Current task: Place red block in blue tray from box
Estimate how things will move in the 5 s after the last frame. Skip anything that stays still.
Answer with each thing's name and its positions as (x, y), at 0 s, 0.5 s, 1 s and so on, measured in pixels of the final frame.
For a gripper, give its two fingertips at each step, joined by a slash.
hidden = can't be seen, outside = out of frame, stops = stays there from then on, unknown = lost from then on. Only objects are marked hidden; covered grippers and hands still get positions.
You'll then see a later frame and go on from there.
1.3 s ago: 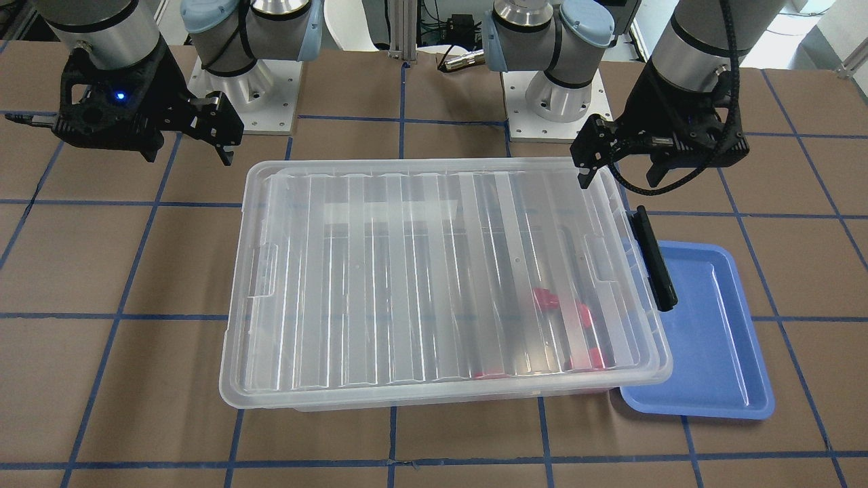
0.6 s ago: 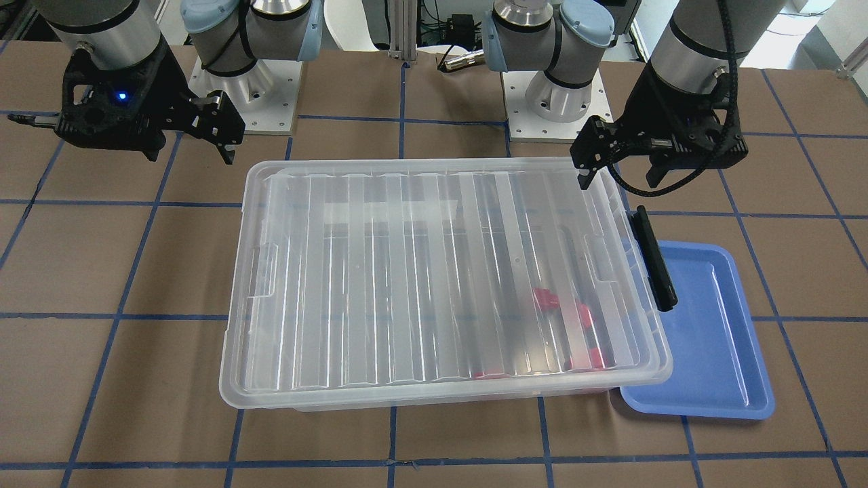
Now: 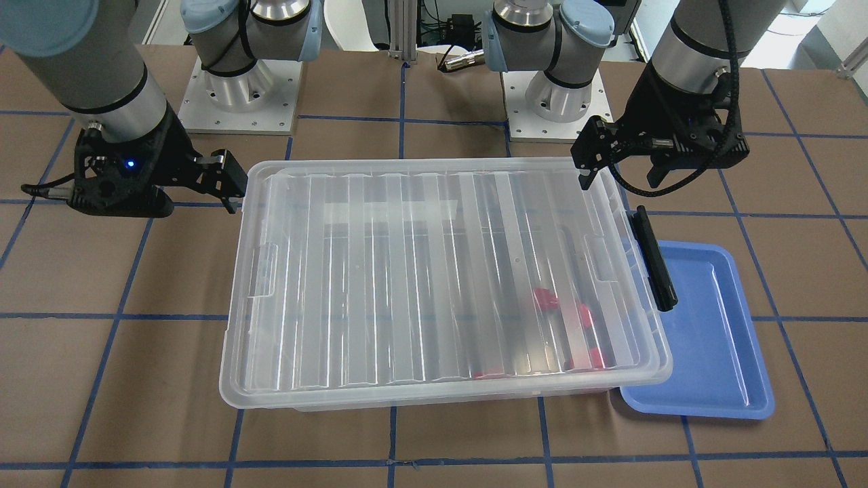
clear plastic box lid: (437, 278) (437, 278) (437, 278) (437, 278) (414, 278) (390, 279) (364, 280) (338, 280) (320, 280) (311, 280) (303, 279)
robot's left gripper: (646, 185)/(585, 185) (646, 186)/(585, 187) (646, 187)/(585, 188) (646, 188)/(585, 189) (647, 188)/(585, 188) (647, 187)/(586, 188) (647, 188)/(585, 188) (647, 188)/(585, 189) (644, 188)/(584, 191) (637, 193)/(582, 203) (617, 221)/(577, 247)
robot's right gripper: (232, 206)/(164, 204) (240, 260)/(175, 259) (248, 279)/(186, 278) (248, 284)/(187, 285) (231, 287)/(169, 289) (203, 290)/(140, 291) (172, 291)/(109, 289) (145, 290)/(80, 290) (120, 287)/(54, 287) (106, 286)/(40, 287) (103, 283)/(36, 284)

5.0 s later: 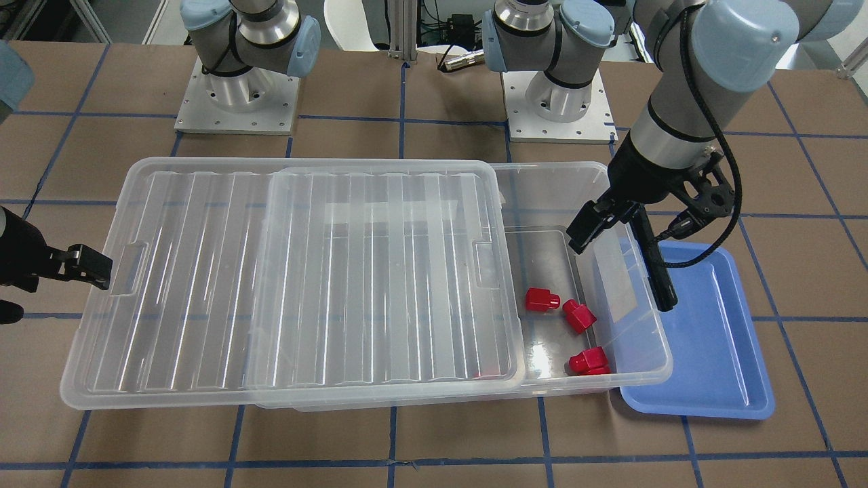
red block: (542, 300) (542, 300) (542, 300) (542, 300) (542, 300) (542, 300) (541, 301) (546, 300) (567, 294) (587, 289) (624, 291)
robot's left gripper: (616, 222)/(576, 248) (589, 238)/(566, 276) (567, 256)/(554, 297) (549, 270)/(537, 311) (545, 273)/(534, 314) (540, 276)/(530, 318) (537, 287)/(528, 325) (533, 303)/(529, 323) (544, 309)/(540, 325) (570, 290)/(565, 306) (672, 259)/(665, 275)
robot's right gripper: (103, 282)/(36, 284) (98, 236)/(25, 237) (94, 171)/(15, 170) (88, 164)/(8, 160) (95, 164)/(17, 162) (104, 168)/(28, 167) (102, 168)/(26, 167) (105, 166)/(30, 165) (107, 165)/(32, 163) (95, 170)/(20, 169) (65, 221)/outside

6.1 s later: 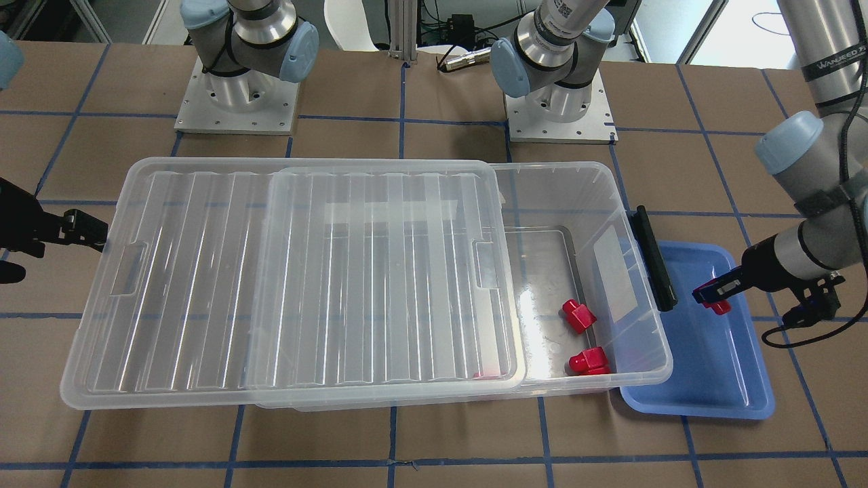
clear plastic box lid: (302, 279) (326, 280) (349, 280) (374, 280) (402, 279) (430, 278) (439, 278) stops
red block: (715, 300) (704, 304) (693, 308) stops
robot's left gripper: (707, 295)/(695, 302) (693, 302)/(679, 305) (700, 308)/(678, 310) (722, 273)/(678, 280) (693, 209)/(640, 219) (621, 178)/(564, 187) (641, 186)/(580, 192) (650, 188)/(586, 188) (650, 184)/(585, 182) (648, 182)/(582, 177) (652, 172)/(588, 171)
robot's right gripper: (103, 246)/(42, 250) (119, 248)/(60, 252) (150, 251)/(91, 252) (180, 252)/(122, 252) (222, 252)/(164, 249) (235, 252)/(177, 248) (242, 251)/(184, 248) (233, 251)/(172, 248) (208, 195)/(138, 191) (245, 167)/(175, 163) (247, 167)/(178, 162)

